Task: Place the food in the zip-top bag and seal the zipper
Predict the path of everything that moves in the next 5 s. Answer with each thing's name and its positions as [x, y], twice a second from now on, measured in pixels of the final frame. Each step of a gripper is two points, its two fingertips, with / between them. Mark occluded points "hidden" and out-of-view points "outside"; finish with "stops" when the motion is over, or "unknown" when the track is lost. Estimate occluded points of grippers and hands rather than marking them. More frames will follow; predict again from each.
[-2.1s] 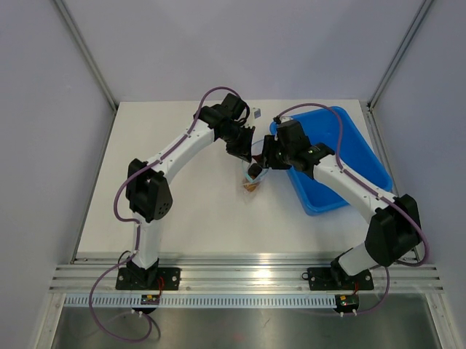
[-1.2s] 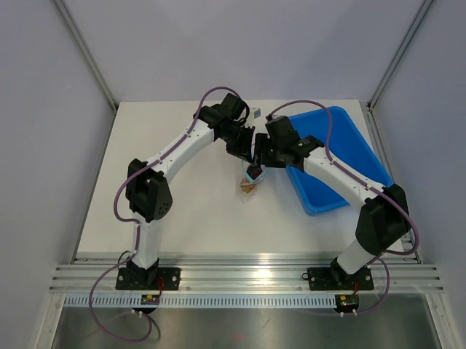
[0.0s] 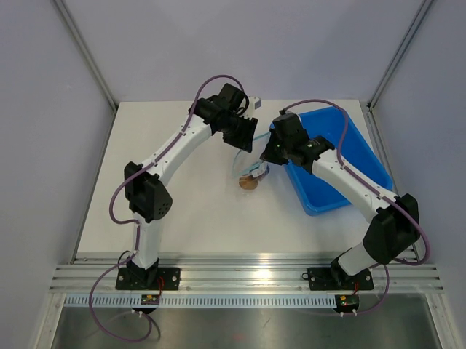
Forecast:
clear zip-top bag: [252, 166] [253, 173] [252, 172] [252, 172] [252, 171] [250, 172] [250, 175] [249, 178] [247, 180] stops
brown oval fruit: [248, 182] [249, 188] [247, 189] [247, 189] [248, 188] [245, 190] [240, 193] [236, 194] [233, 194] stops
dark round fruit: [263, 169] [265, 177] [263, 178] [263, 177] [263, 175] [263, 179] [259, 184] [257, 189] [255, 191] stops
dark round fruit: [256, 172] [258, 178] [257, 178] [256, 178] [256, 177] [255, 180] [251, 184] [248, 187] stops
robot's left gripper: [243, 148]/[251, 151] [230, 150]/[241, 156] [249, 166]/[256, 172] [251, 167]/[256, 173] [249, 166]/[256, 172] [253, 172]/[253, 172] [248, 178]/[248, 178] [243, 181]/[243, 181] [241, 181]/[241, 181] stops
robot's right gripper: [262, 157]/[262, 157] [259, 162]/[259, 162] [258, 163]/[258, 163] [257, 163]/[257, 163] [258, 161]/[258, 161] [265, 158]/[272, 162] [284, 160]/[292, 157] [278, 167]/[285, 159] [272, 172]/[278, 163] [269, 169]/[274, 160] [267, 165]/[268, 162]

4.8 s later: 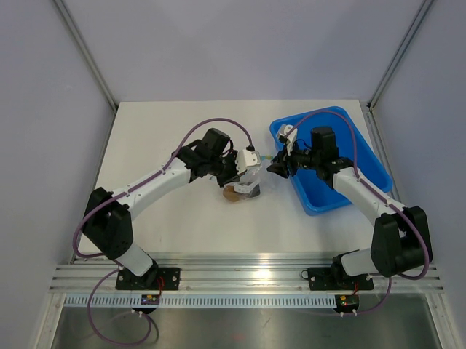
brown oval fruit: [232, 193] [231, 193] [231, 193] [233, 191] [234, 191] [234, 190] [234, 190] [234, 190] [234, 190] [238, 188] [240, 185]
dark round fruit: [253, 190] [253, 191] [253, 194] [255, 193] [256, 191] [257, 190] [257, 190] [257, 190] [257, 190] [260, 187] [263, 184]
dark round fruit: [245, 188] [244, 188] [244, 190] [246, 189] [247, 188] [248, 186] [248, 187] [248, 187] [248, 186] [252, 184] [253, 182]
robot's left gripper: [240, 181]/[240, 181] [239, 182]/[239, 182] [241, 171]/[242, 177] [255, 156]/[257, 166] [271, 152]/[271, 166] [271, 161]/[271, 171] [271, 166]/[271, 169] [272, 166]/[272, 172] [273, 166]/[273, 166] [271, 165]/[271, 165] [250, 163]/[250, 164]
robot's right gripper: [267, 169]/[270, 162] [267, 164]/[267, 164] [270, 168]/[270, 168] [271, 169]/[271, 169] [271, 168]/[271, 168] [271, 168]/[271, 168] [271, 168]/[271, 168] [271, 168]/[271, 168] [271, 167]/[271, 167] [275, 163]/[275, 163] [281, 157]/[281, 157]

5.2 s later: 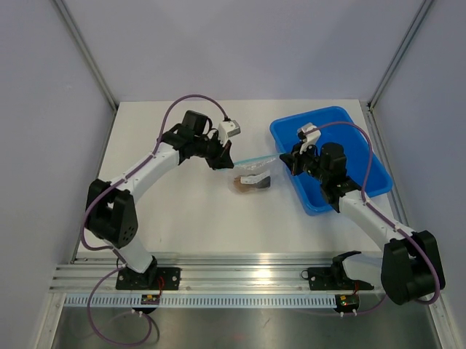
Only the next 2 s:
clear zip-top bag: [253, 174] [251, 169] [246, 162] [237, 153] [244, 167]
brown oval fruit: [242, 183] [237, 180] [230, 173] [220, 163] [223, 167]
dark round fruit: [264, 182] [259, 177] [252, 169] [238, 153] [240, 156]
dark round fruit: [254, 180] [250, 176] [243, 169] [231, 157] [235, 165]
robot's left gripper: [233, 165]/[233, 166] [221, 167]/[221, 167] [217, 155]/[217, 155] [208, 145]/[225, 161] [195, 145]/[217, 155]
robot's right gripper: [281, 155]/[281, 155] [281, 153]/[281, 153] [274, 139]/[274, 139] [265, 145]/[283, 140] [306, 136]/[332, 142]

